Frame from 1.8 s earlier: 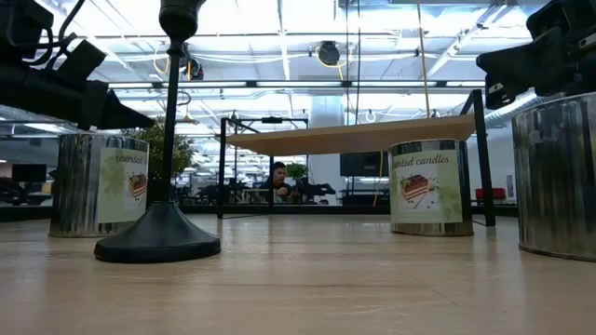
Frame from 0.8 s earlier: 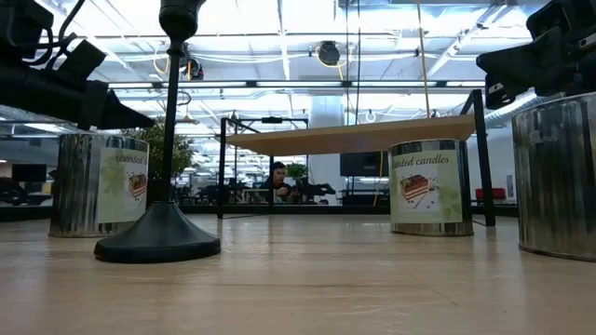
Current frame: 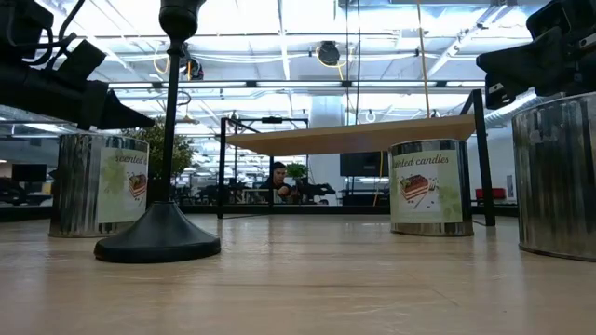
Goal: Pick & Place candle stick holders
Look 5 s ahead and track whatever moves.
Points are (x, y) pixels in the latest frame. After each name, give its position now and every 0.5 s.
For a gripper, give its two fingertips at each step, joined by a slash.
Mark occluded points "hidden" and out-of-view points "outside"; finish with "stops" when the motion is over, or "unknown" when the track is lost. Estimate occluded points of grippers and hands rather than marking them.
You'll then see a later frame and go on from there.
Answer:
robot's left gripper: (153, 122)/(154, 122) (153, 122)/(154, 122) (153, 122)/(154, 122) (153, 122)/(154, 122) (153, 122)/(154, 122) (153, 122)/(154, 122) (153, 122)/(154, 122) (153, 122)/(154, 122) (154, 111)/(155, 111) (157, 104)/(158, 104) (160, 103)/(160, 104)
robot's right gripper: (479, 72)/(479, 72) (479, 72)/(479, 72) (480, 72)/(479, 72) (479, 72)/(479, 72) (480, 72)/(479, 72) (480, 72)/(479, 72) (480, 72)/(479, 72) (479, 70)/(479, 70) (481, 39)/(481, 39) (482, 28)/(482, 28) (462, 46)/(461, 46)

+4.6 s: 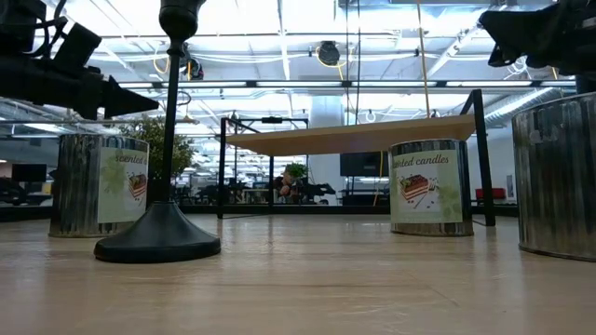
robot's left gripper: (158, 103)/(159, 104) (160, 103)/(160, 104) (161, 93)/(161, 92) (160, 88)/(159, 86) stops
robot's right gripper: (479, 31)/(479, 31) (460, 43)/(460, 43) (496, 14)/(483, 21) outside outside outside outside outside outside outside outside

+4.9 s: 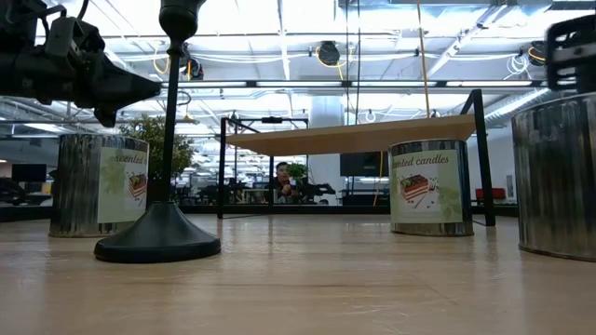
black candlestick holder: hidden (436, 11) (422, 31) (415, 66) (422, 84) stops
ribbed silver candle tin: (570, 176) (553, 178) (545, 179) stops
robot's left gripper: (160, 90)/(159, 87) (160, 90)/(159, 87) (160, 89)/(159, 87) (160, 91)/(159, 88) (160, 91)/(159, 88) (160, 91)/(159, 88) (153, 64)/(151, 61) (147, 41)/(135, 25) (174, 22)/(160, 2) (192, 55)/(174, 34) (172, 69)/(139, 42)
robot's right gripper: outside outside outside (411, 56)/(412, 57) (418, 86)/(419, 86) (418, 90)/(422, 90) (416, 87)/(425, 88) (424, 67)/(433, 71) (437, 63)/(444, 71) (452, 31)/(448, 47) outside/(469, 11)

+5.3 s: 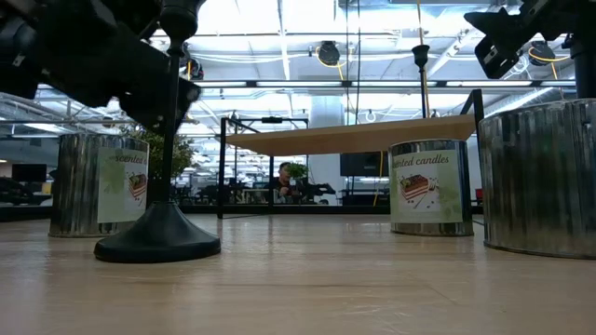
black candlestick holder: (166, 144) (178, 127) (221, 97) (356, 36) (359, 55) (350, 83) (349, 94) (352, 94) stops
robot's left gripper: (190, 90)/(155, 64) (190, 90)/(161, 71) outside outside (364, 45)/(365, 44) (354, 83)/(355, 82) (354, 87)/(356, 85) (343, 85)/(347, 79) (288, 46)/(287, 37) (187, 44)/(170, 32) (63, 101)/(29, 82)
robot's right gripper: outside/(469, 15) outside/(469, 15) outside/(469, 16) outside/(468, 18) outside/(461, 26) (478, 6)/(459, 31) (478, 7)/(458, 32) (478, 7)/(458, 32) (478, 7)/(458, 31) outside/(457, 20) outside/(455, 5)

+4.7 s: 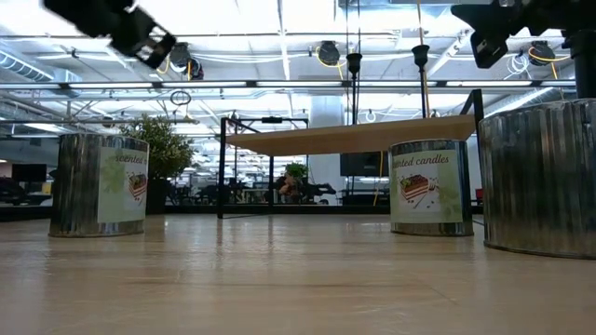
black candlestick holder: hidden hidden hidden hidden hidden (84, 17) (228, 27) (284, 73) (285, 92) (280, 102) (284, 102)
robot's left gripper: (137, 50)/(111, 34) (20, 112)/outside outside outside outside outside outside (296, 65)/(296, 64) (292, 99)/(292, 99) (288, 103)/(289, 102) (283, 104)/(289, 101)
robot's right gripper: outside/(456, 7) outside/(455, 5) outside/(455, 5) outside/(455, 5) outside/(455, 5) outside/(455, 5) outside/(451, 14) (468, 1)/(448, 21) (468, 0)/(448, 21) (468, 3)/(448, 23) (466, 11)/(446, 30)

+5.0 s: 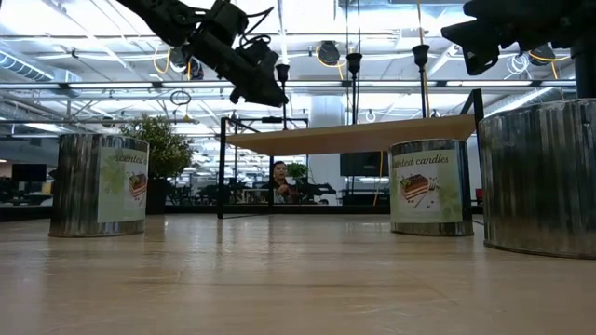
silver candle tin with green label: (100, 185) (100, 185) (100, 185) (100, 185) (100, 185) (100, 185) (150, 141) (217, 82) (264, 51) (256, 85) (259, 101)
robot's left gripper: (283, 104)/(289, 101) (277, 109)/(282, 105) (205, 100)/(207, 90) (149, 96)/(145, 82) (113, 144)/(104, 132) (108, 152)/(97, 145) (119, 130)/(118, 130) (203, 7)/(203, 7) (265, 25)/(265, 25) (257, 76)/(257, 76) (255, 71)/(255, 71)

